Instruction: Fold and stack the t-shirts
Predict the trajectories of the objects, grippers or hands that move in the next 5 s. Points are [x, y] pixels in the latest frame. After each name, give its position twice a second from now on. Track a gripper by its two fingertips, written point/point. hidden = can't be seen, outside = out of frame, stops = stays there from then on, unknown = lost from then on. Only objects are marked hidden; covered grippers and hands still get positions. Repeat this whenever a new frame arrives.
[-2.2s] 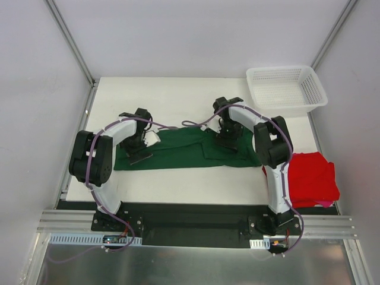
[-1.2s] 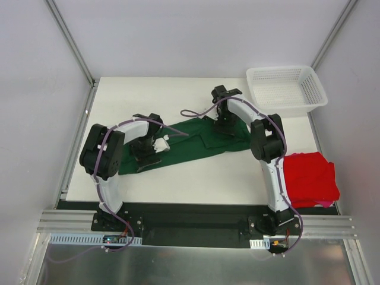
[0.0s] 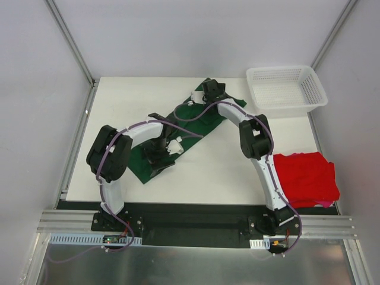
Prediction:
green t-shirt: [183, 130] [181, 130] [181, 131] [181, 130] [190, 131] [206, 131] [217, 133] [218, 135] [218, 135] [218, 135] [216, 137]
robot's left gripper: [144, 159]/[151, 176] [133, 162]/[141, 179] [128, 139]/[138, 156] [128, 137]/[135, 155] [151, 143]/[155, 162] [182, 146]/[185, 164] [211, 156]/[215, 174] [156, 127]/[168, 143] [135, 121]/[149, 135] stops
robot's right gripper: [223, 104]/[223, 88] [226, 104]/[228, 87] [213, 105]/[225, 91] [205, 119]/[216, 110] [213, 114]/[225, 104] [227, 108]/[240, 97] [228, 108]/[240, 96] [220, 112]/[232, 101] [215, 123]/[225, 111] [211, 126]/[215, 111] [208, 129]/[210, 114]

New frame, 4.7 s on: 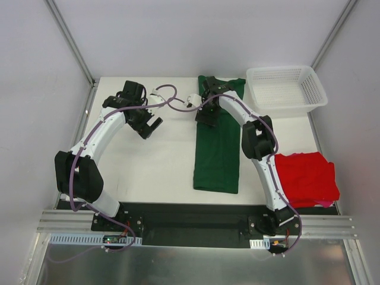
green t-shirt: [218, 135] [214, 139] [210, 142] [209, 143] [209, 143] [209, 143] [208, 143] [201, 141] stops
robot's left gripper: [135, 121]/[149, 135] [135, 117]/[149, 132] [136, 114]/[150, 129] [136, 113]/[149, 129] [130, 114]/[144, 129] [94, 122]/[112, 133] [93, 122]/[111, 133] [97, 119]/[115, 131] [102, 114]/[119, 127] stops
robot's right gripper: [210, 127]/[214, 111] [204, 132]/[205, 116] [196, 136]/[196, 120] [203, 129]/[205, 112] [199, 135]/[201, 118] [196, 141]/[197, 125] [195, 151]/[192, 136] [182, 147]/[182, 131] [183, 142]/[185, 126] [197, 137]/[203, 122] [198, 141]/[204, 128]

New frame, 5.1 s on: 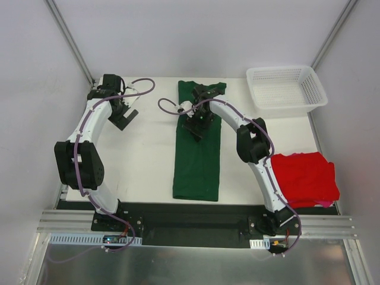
green t-shirt: [198, 141] [195, 150] [195, 150] [199, 142] [201, 140] [201, 140] [201, 138] [201, 138] [201, 138] [203, 139] [204, 140]
robot's left gripper: [105, 113]/[121, 127] [104, 114]/[120, 129] [127, 113]/[141, 129] [160, 134]/[168, 153] [170, 155]/[173, 176] [191, 145]/[193, 166] [197, 153]/[200, 174] [194, 164]/[198, 183] [196, 165]/[199, 184] [179, 169]/[182, 189] [174, 160]/[178, 180]
robot's right gripper: [197, 142]/[205, 129] [189, 148]/[201, 141] [189, 148]/[200, 138] [197, 140]/[206, 126] [197, 138]/[205, 125] [197, 138]/[205, 124] [197, 137]/[204, 123] [197, 137]/[204, 123] [197, 137]/[204, 123] [203, 138]/[209, 123] [208, 135]/[215, 121]

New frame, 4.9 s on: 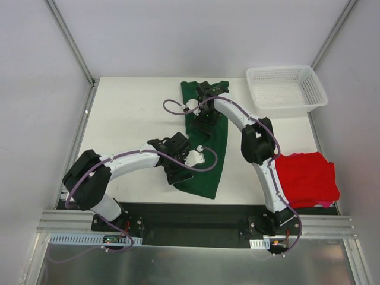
green t-shirt: [204, 140] [204, 140] [204, 140] [204, 140] [206, 138] [207, 140] [209, 145] stops
robot's left gripper: [172, 162]/[177, 181] [176, 158]/[181, 178] [171, 157]/[177, 177] [179, 160]/[185, 177] [185, 155]/[191, 172] [189, 166]/[194, 183] [192, 174]/[197, 193] [188, 175]/[193, 193] [174, 151]/[182, 169] [165, 147]/[176, 165] [166, 142]/[177, 160]
robot's right gripper: [209, 137]/[215, 122] [207, 138]/[215, 124] [206, 142]/[214, 129] [206, 139]/[213, 125] [208, 117]/[218, 103] [207, 112]/[217, 98] [210, 109]/[221, 97] [199, 120]/[209, 111] [195, 128]/[205, 118] [196, 135]/[203, 122] [189, 141]/[195, 126]

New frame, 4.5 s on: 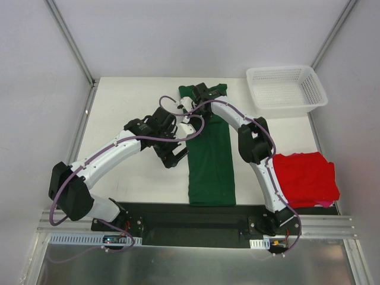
green t-shirt: [209, 145] [207, 147] [206, 148] [204, 149] [204, 149] [204, 149] [204, 149] [204, 149] [199, 147] [195, 145] [192, 141]
robot's left gripper: [165, 147]/[176, 165] [166, 142]/[177, 160] [167, 139]/[178, 157] [169, 137]/[180, 155] [175, 130]/[184, 149] [139, 123]/[153, 138] [110, 120]/[129, 132] [107, 122]/[126, 134] [107, 119]/[125, 131] [109, 116]/[128, 129] [112, 116]/[130, 129]
robot's right gripper: [196, 135]/[203, 122] [189, 141]/[194, 126] [189, 142]/[195, 128] [191, 140]/[197, 125] [200, 150]/[205, 135] [205, 164]/[210, 149] [203, 164]/[207, 149] [200, 167]/[203, 151] [197, 167]/[199, 150] [188, 162]/[191, 145] [185, 155]/[190, 139]

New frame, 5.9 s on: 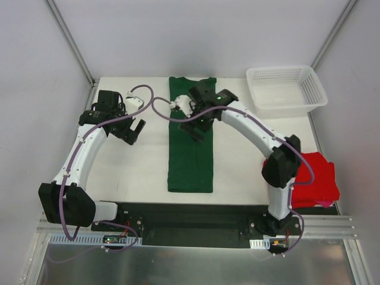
robot's left gripper: [118, 128]/[136, 139] [147, 137]/[161, 140] [153, 148]/[163, 146] [156, 163]/[164, 158] [162, 168]/[168, 160] [167, 179]/[174, 169] [171, 185]/[177, 176] [169, 189]/[177, 179] [167, 186]/[174, 175] [167, 186]/[173, 173] [167, 180]/[173, 170]
robot's right gripper: [195, 140]/[204, 123] [212, 133]/[222, 140] [218, 154]/[223, 159] [220, 169]/[225, 173] [215, 169]/[220, 177] [208, 172]/[214, 180] [205, 176]/[210, 183] [203, 178]/[209, 185] [206, 182]/[213, 189] [207, 182]/[213, 189] [205, 186]/[212, 191]

